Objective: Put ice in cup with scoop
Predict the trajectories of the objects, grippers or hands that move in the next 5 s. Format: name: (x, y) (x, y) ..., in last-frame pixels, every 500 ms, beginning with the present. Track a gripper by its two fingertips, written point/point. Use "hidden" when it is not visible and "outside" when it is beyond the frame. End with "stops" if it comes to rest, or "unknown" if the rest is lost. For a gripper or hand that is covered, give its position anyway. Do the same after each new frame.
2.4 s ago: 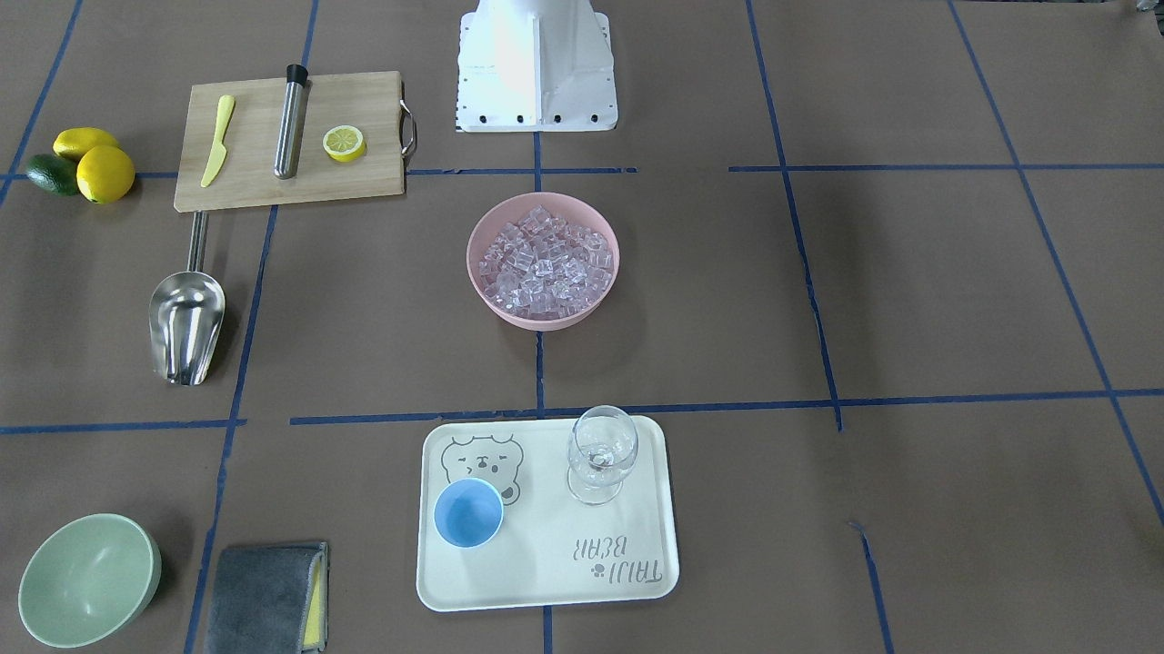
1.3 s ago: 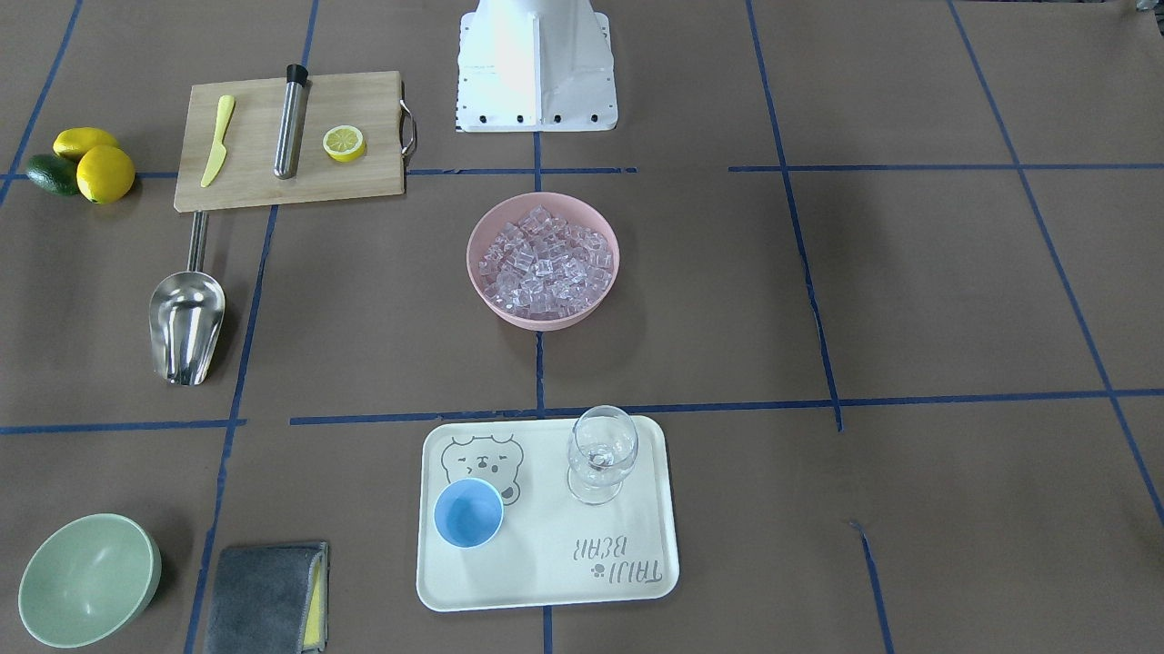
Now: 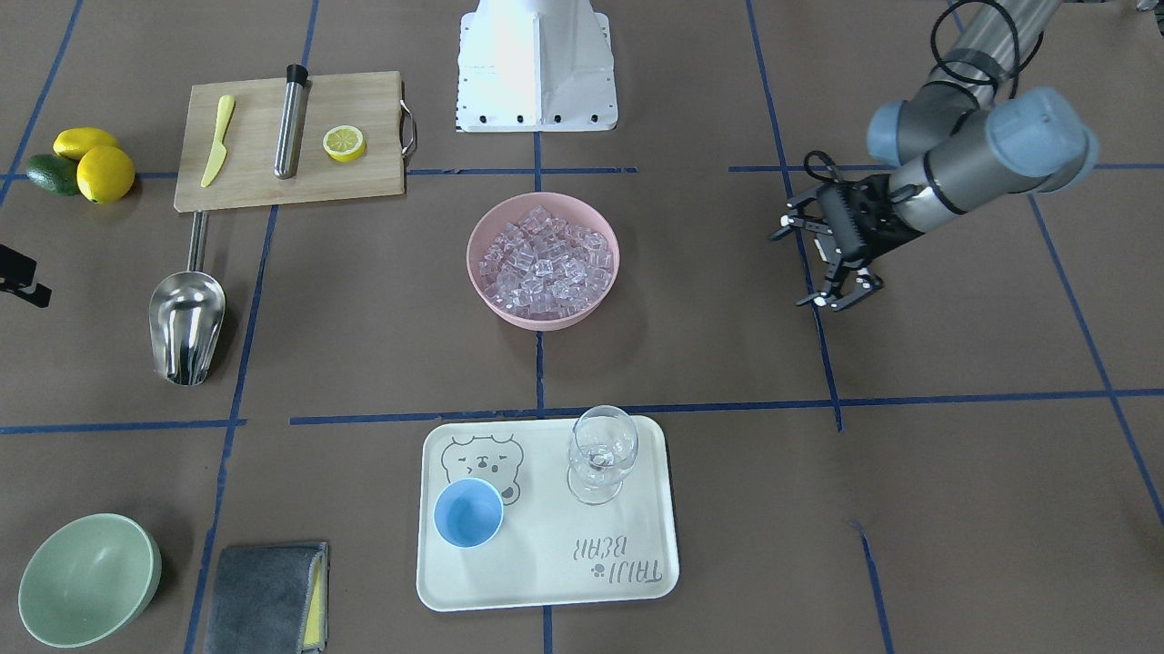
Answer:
metal ice scoop: (187, 314) (187, 314) (187, 314) (187, 314) (187, 314) (187, 314) (191, 311) (200, 302) (209, 292) (318, 285) (381, 262)
robot's left gripper: (806, 305)/(778, 246) (682, 285)/(667, 227) (654, 297)/(639, 242) stops
robot's right gripper: (43, 301)/outside (142, 259)/(70, 274) (193, 231)/(127, 238) (219, 218)/(153, 217) (228, 224)/(165, 221) (244, 240)/(185, 237) (235, 250)/(193, 247) (214, 248)/(199, 246) (233, 223)/(219, 224) (323, 220)/(307, 222) (389, 166)/(372, 171)

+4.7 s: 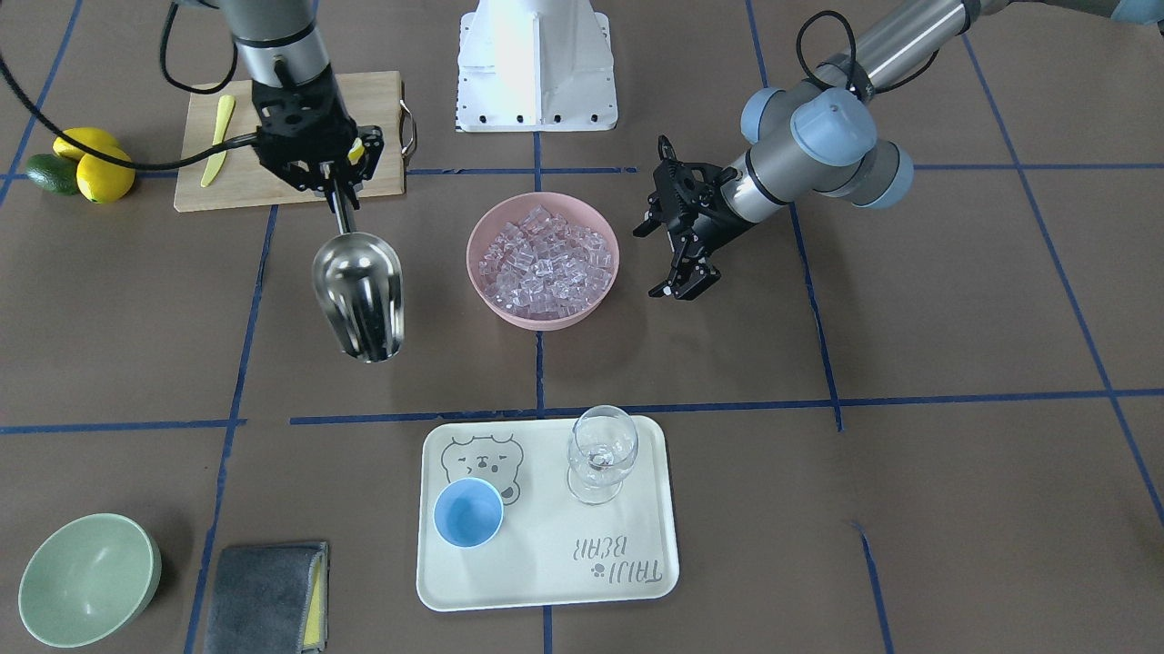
metal ice scoop: (358, 283) (391, 253) (424, 222) (457, 192) (462, 195) (466, 202) (473, 210) (491, 225) (501, 236) stops
robot's right gripper: (355, 205)/(338, 208) (391, 152)/(375, 158) (385, 124)/(373, 133) (393, 119)/(382, 129) (401, 126)/(391, 137) (418, 133)/(408, 144) (420, 146)/(411, 157) (437, 161)/(428, 172) (448, 181)/(439, 192) (434, 191)/(427, 203) (421, 189)/(413, 201)

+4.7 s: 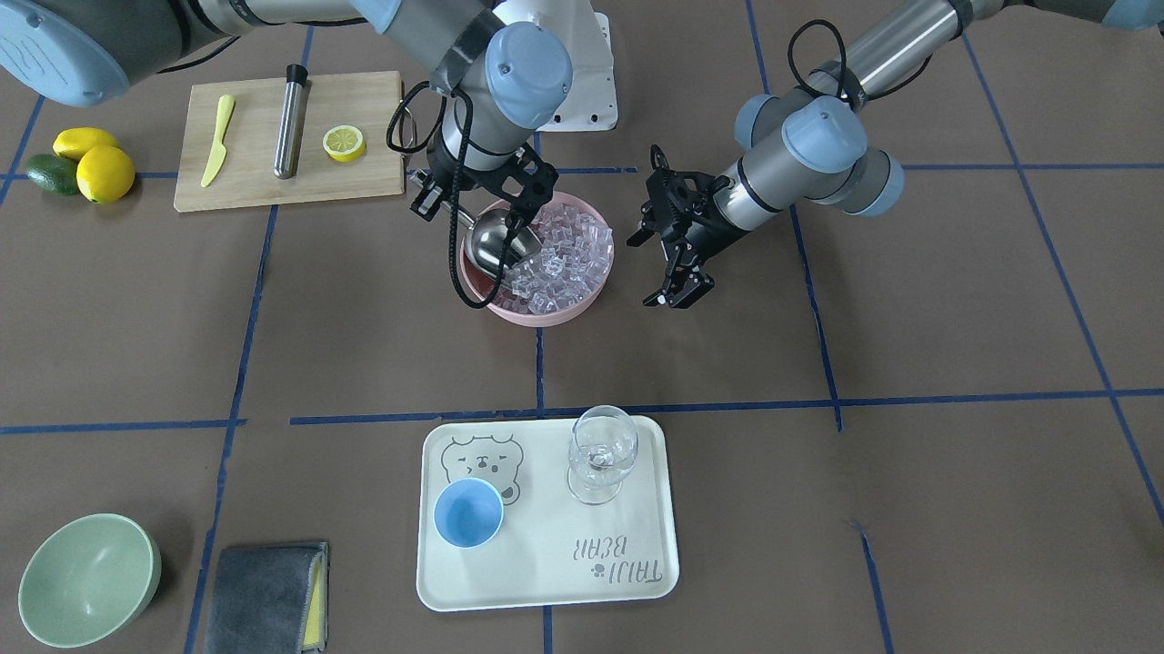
metal ice scoop: (498, 240) (500, 239) (502, 237) (504, 236) (506, 232) (508, 228) (504, 220) (501, 214) (502, 214) (503, 214) (481, 247)

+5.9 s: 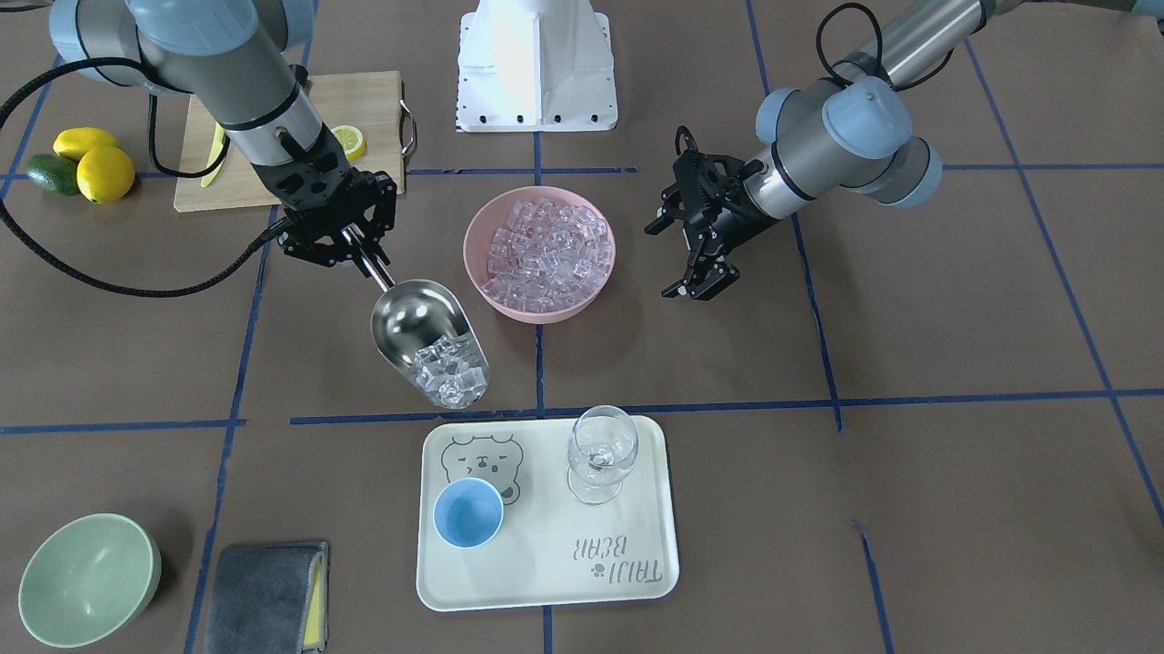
metal ice scoop: (422, 334) (410, 383) (408, 408) (411, 411) (409, 408) (374, 398) (329, 387) (265, 372) (145, 347) (87, 333) (116, 328)
robot's left gripper: (665, 298)/(648, 240) (669, 295)/(652, 237) (669, 294)/(652, 236) (669, 294)/(652, 236) (669, 292)/(652, 234) (668, 292)/(651, 233) (671, 293)/(654, 235) (710, 306)/(688, 248) (807, 333)/(776, 276) (918, 355)/(878, 297) (993, 371)/(938, 320)
robot's right gripper: (385, 262)/(370, 271) (379, 305)/(362, 313) (374, 312)/(358, 320) (369, 320)/(352, 329) (365, 307)/(347, 316) (361, 302)/(342, 311) (344, 294)/(325, 303) (250, 271)/(231, 277) (161, 249)/(141, 251) (118, 243)/(101, 244) (155, 240)/(139, 240)

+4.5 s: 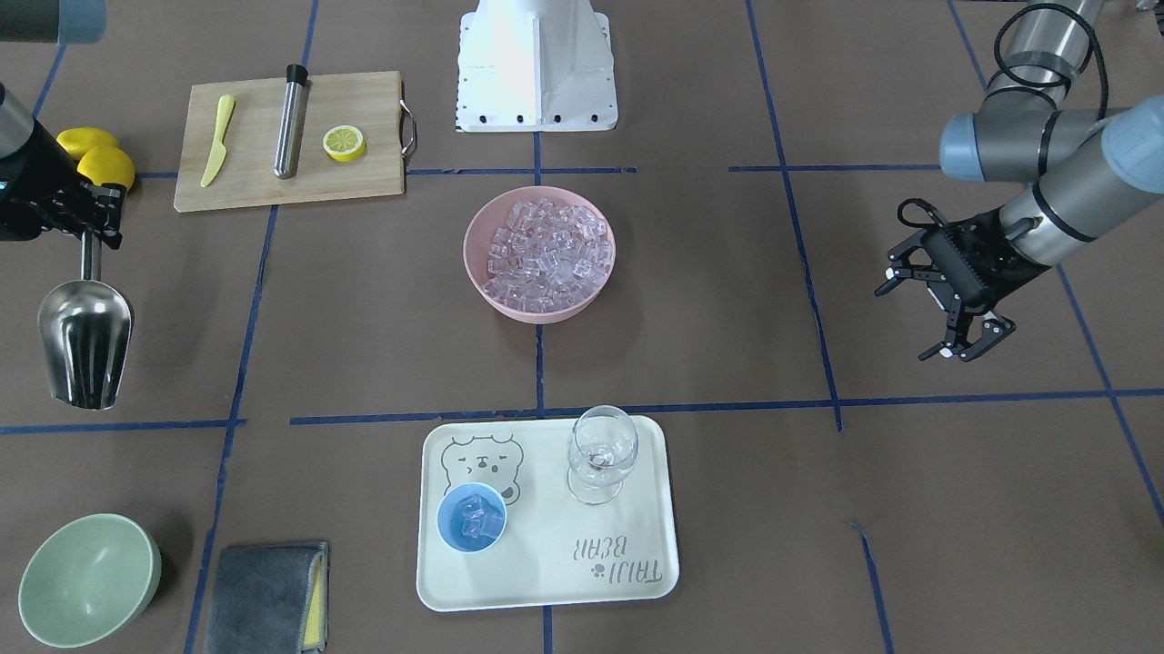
metal ice scoop: (85, 332) (117, 328) (149, 324) (180, 320) stops
robot's left gripper: (920, 356)/(880, 298) (994, 372)/(939, 320) (1049, 370)/(983, 326) (1061, 366)/(994, 323) (1061, 366)/(992, 322) (1064, 353)/(994, 311) outside/(1085, 284) outside outside outside outside
robot's right gripper: (118, 243)/(100, 243) (156, 240)/(140, 240) (199, 240)/(183, 241) (206, 244)/(190, 244) (207, 249)/(192, 249) (229, 251)/(179, 251) (201, 250)/(136, 250) (21, 271)/outside outside outside outside

